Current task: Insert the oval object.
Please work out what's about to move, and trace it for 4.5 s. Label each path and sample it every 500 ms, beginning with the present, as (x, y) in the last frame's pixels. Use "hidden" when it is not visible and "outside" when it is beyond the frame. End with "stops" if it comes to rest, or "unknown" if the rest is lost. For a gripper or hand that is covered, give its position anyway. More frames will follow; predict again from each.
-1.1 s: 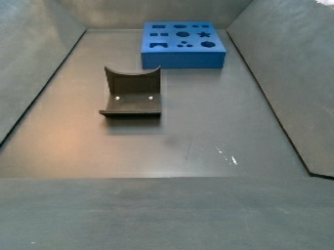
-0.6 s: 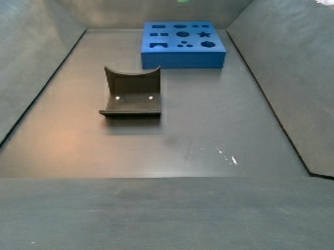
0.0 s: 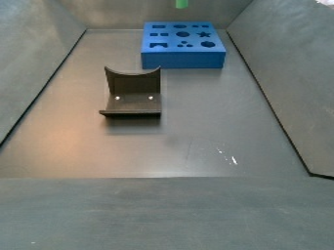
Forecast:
green oval peg: (182, 4) (182, 8) (182, 12) (182, 14) (181, 14) (181, 13) (181, 13) (183, 14) (185, 14) (186, 15)

